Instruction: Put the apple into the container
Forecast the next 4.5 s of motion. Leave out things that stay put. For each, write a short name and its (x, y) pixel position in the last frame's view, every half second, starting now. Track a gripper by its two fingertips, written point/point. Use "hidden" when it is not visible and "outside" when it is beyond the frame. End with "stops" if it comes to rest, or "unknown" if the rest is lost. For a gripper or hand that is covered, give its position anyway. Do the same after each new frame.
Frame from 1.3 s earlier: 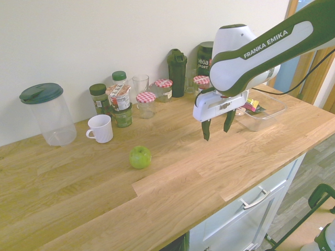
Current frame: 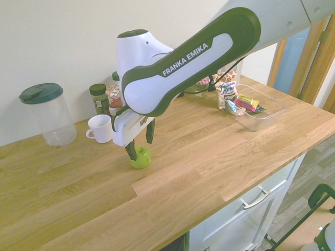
green apple: (140, 157) (140, 154) (139, 151) (155, 135) (203, 95) (244, 87) (258, 95) (252, 107) (252, 112) (252, 115)
robot gripper: (134, 161)/(149, 143) (133, 160)/(147, 143) (132, 160)/(145, 143) (147, 146)/(161, 130) (194, 103)/(211, 93) (234, 94)/(252, 86) (248, 101)/(266, 94) (242, 112)/(260, 105) (242, 116)/(259, 109) (241, 107)/(259, 102)

